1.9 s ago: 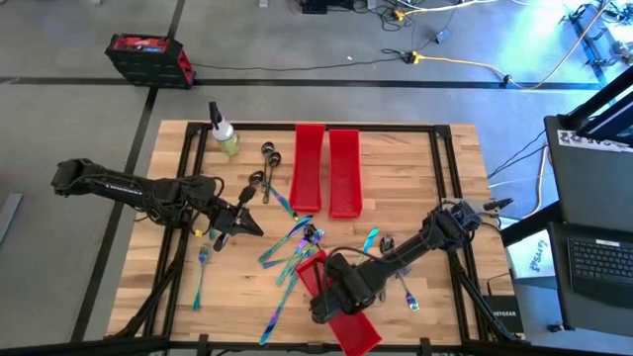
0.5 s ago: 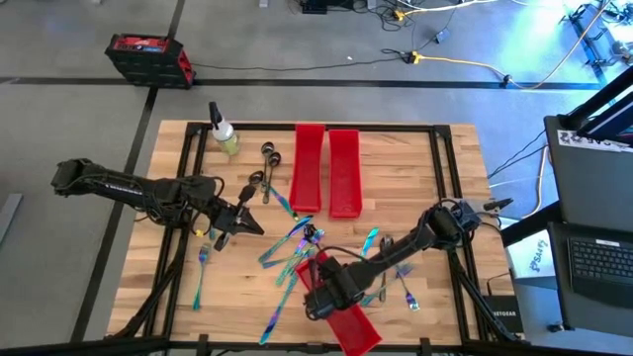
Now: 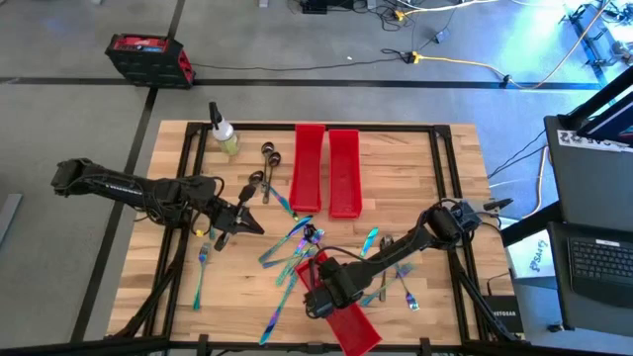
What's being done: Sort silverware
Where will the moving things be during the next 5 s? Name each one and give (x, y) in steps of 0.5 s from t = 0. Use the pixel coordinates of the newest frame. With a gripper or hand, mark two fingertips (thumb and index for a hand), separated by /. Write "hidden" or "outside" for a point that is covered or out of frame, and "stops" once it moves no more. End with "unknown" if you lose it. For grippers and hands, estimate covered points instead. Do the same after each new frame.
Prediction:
red plastic tray: (338, 304) (341, 306) (359, 274) (386, 204) (400, 151) (413, 132) (409, 127) (400, 116) (390, 98) (401, 93) (411, 130)
hand on the right: outside outside outside outside outside (481, 350)/(491, 332) (450, 332)/(463, 318) (457, 342)/(468, 329) (449, 321)/(435, 299) (439, 304)/(439, 290) (439, 325)/(446, 304)
robot's left gripper: (264, 233)/(264, 233) (264, 233)/(264, 233) (266, 228)/(266, 228) (271, 214)/(271, 214) (272, 207)/(272, 207) (272, 186)/(272, 186) (269, 172)/(269, 172) (267, 163)/(267, 163) (266, 155)/(266, 155) stops
robot's right gripper: (341, 292)/(344, 290) (347, 290)/(347, 290) (367, 256)/(367, 256) (390, 188)/(390, 188) (399, 139)/(399, 139) (405, 123)/(405, 123) (393, 115)/(393, 115) (388, 99)/(388, 99) (376, 79)/(376, 79) (390, 88)/(390, 87) (396, 126)/(396, 126)

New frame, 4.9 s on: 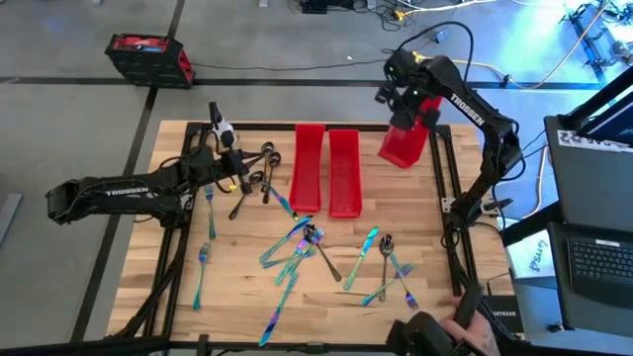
red plastic tray: (412, 127) (407, 144) (404, 158) (401, 165) (399, 168) (394, 170) stops
hand on the right: (441, 322)/(450, 301) (428, 334)/(432, 318) (421, 341)/(421, 329) (416, 343)/(418, 333) (406, 349)/(410, 336) (398, 351)/(401, 338) (397, 352)/(399, 338) (393, 353)/(396, 342) outside outside outside
robot's left gripper: (265, 154)/(265, 154) (265, 154)/(265, 154) (265, 154)/(265, 154) (265, 154)/(265, 154) (264, 159)/(264, 159) (258, 169)/(258, 169) stops
robot's right gripper: (396, 119)/(396, 119) (396, 146)/(396, 146) (385, 156)/(385, 156) (386, 162)/(386, 162) (383, 169)/(383, 169) (378, 172)/(378, 172) (377, 173)/(377, 173) (378, 173)/(374, 172) (380, 168)/(375, 166) (363, 139)/(362, 133) (349, 123)/(351, 117)

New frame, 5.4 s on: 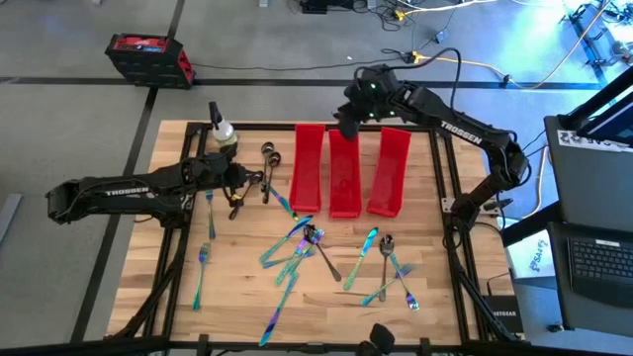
robot's right gripper: (334, 114)/(337, 110) (330, 112)/(334, 110) (359, 129)/(364, 127) (392, 134)/(397, 131) (405, 146)/(411, 145) (396, 151)/(402, 151) (389, 154)/(395, 154) (378, 156)/(382, 154) (380, 211)/(380, 210) (382, 223)/(382, 222) (374, 220)/(374, 220)

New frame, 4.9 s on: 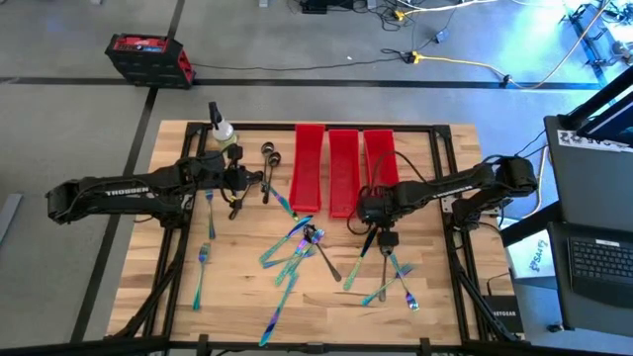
robot's left gripper: (261, 176)/(261, 176) (261, 176)/(261, 176) (262, 176)/(262, 176) (261, 176)/(261, 176) (261, 176)/(261, 176) (272, 180)/(272, 180) (274, 226)/(274, 226) (255, 312)/(250, 319) (255, 354)/(255, 354) (279, 330)/(279, 330) (277, 336)/(277, 336)
robot's right gripper: (377, 220)/(377, 220) (374, 215)/(374, 215) (355, 223)/(355, 223) (351, 217)/(351, 217) (346, 219)/(346, 219) (334, 232)/(334, 232) (327, 258)/(327, 258) (319, 275)/(318, 275) (298, 286)/(298, 286) (299, 290)/(299, 290) (293, 298)/(291, 295)

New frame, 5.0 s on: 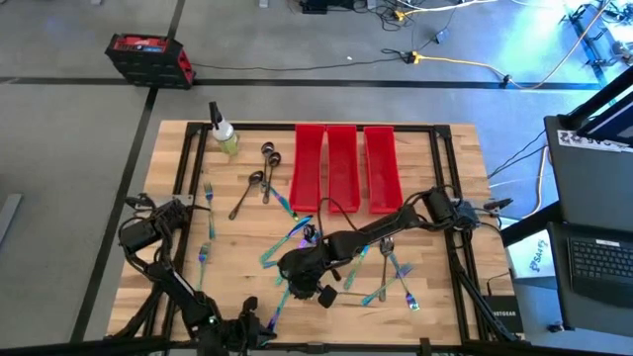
robot's left gripper: (277, 336)/(277, 336) (268, 331)/(268, 331) (267, 325)/(267, 325) (265, 324)/(265, 324) (265, 324)/(265, 324) (265, 324)/(265, 324) (265, 324)/(265, 324) (265, 324)/(265, 324) (266, 327)/(266, 327) (269, 328)/(269, 328) (272, 315)/(272, 315)
robot's right gripper: (293, 298)/(291, 295) (284, 287)/(280, 283) (289, 294)/(284, 291) (290, 294)/(286, 291) (288, 295)/(283, 291) (286, 292)/(282, 288) (289, 292)/(285, 289) (291, 293)/(289, 292) stops

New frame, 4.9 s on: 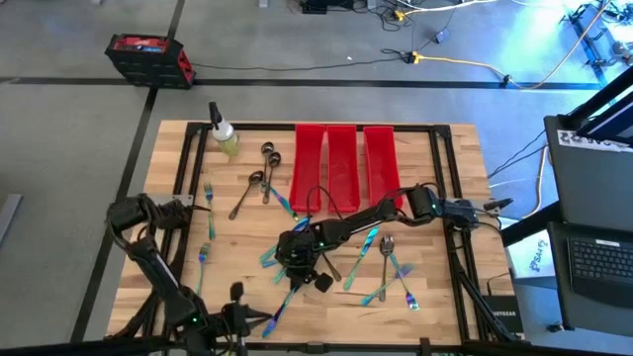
robot's left gripper: (272, 316)/(272, 316) (270, 311)/(270, 311) (277, 321)/(277, 321) (269, 330)/(269, 330) (270, 327)/(270, 335) (267, 324)/(269, 333) stops

